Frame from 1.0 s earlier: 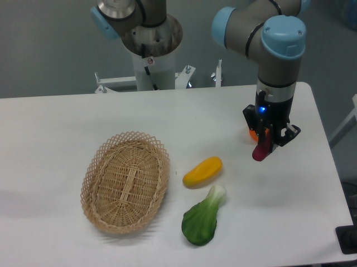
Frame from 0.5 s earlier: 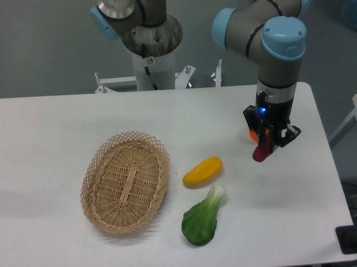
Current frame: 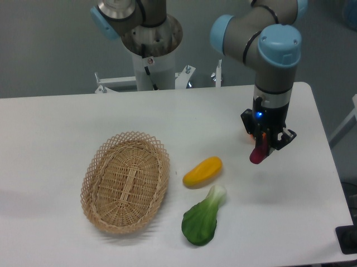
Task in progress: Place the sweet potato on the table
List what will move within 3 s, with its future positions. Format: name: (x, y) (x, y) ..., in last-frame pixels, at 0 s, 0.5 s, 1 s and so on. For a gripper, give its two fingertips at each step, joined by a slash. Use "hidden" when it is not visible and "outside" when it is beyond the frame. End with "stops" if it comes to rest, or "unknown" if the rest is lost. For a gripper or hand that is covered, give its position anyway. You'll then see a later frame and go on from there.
purple sweet potato: (260, 150) (262, 163) (264, 178) (267, 184) (276, 188) stops
gripper: (266, 150)/(262, 147) (267, 162)/(263, 160) (270, 179)/(266, 177) (271, 183)/(262, 180) (288, 186)/(256, 177) (298, 179)/(261, 174) (313, 145)/(278, 133)

